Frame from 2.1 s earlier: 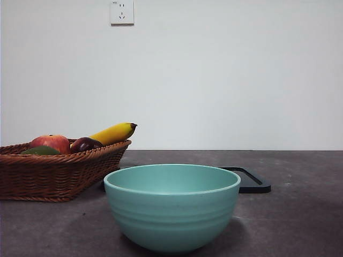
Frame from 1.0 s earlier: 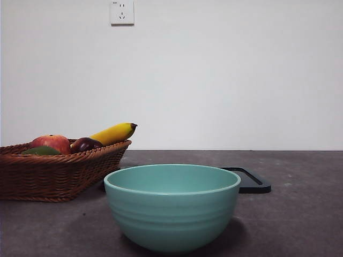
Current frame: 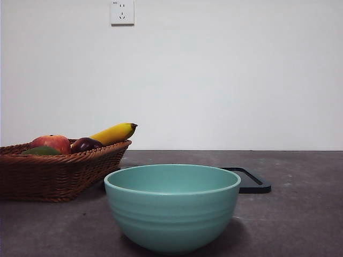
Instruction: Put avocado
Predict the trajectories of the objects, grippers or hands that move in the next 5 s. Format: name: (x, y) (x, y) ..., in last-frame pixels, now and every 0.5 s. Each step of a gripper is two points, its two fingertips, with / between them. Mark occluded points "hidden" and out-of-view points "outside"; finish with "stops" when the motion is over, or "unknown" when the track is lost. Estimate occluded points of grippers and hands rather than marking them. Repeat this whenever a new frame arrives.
green avocado: (41, 161) (41, 161) (41, 161) (41, 161) (41, 161) (41, 161) (43, 154) (64, 111) (110, 81) (153, 138) (164, 183)
left gripper: outside outside (0, 75)/(27, 66) (7, 120)/(49, 112) (26, 150)/(66, 148) (19, 172)/(61, 171) (26, 162)/(62, 161) (50, 111)/(89, 111) (101, 86)/(139, 77) (147, 143)/(185, 137) (155, 189)/(193, 187)

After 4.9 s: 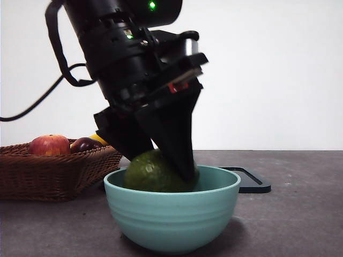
green avocado: (162, 178) (170, 202) (172, 203) (172, 203) (172, 203) (172, 203) (172, 201) (157, 165) (191, 135) (184, 160) (184, 160)
teal bowl: (172, 208) (172, 208) (172, 208) (172, 208) (172, 208) (172, 208) (172, 206) (156, 170) (192, 138) (185, 162) (185, 162)
left gripper: (153, 185)/(191, 183) (160, 201)/(202, 203) (164, 118)/(202, 103) (75, 48)/(110, 27) outside outside outside outside outside outside outside
right gripper: outside outside outside (263, 32)/(292, 74) (223, 95)/(255, 120) (190, 171)/(218, 176) (197, 185)/(205, 184) (188, 154)/(195, 153) (215, 130)/(219, 130) (208, 154)/(213, 154) (220, 65)/(237, 69)

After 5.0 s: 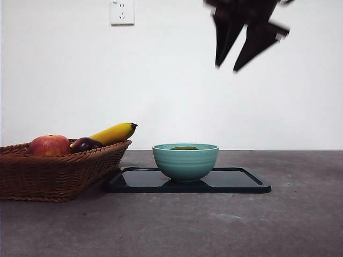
right gripper: (217, 67)/(235, 72) (281, 12)/(299, 15) outside outside outside outside outside outside outside outside outside

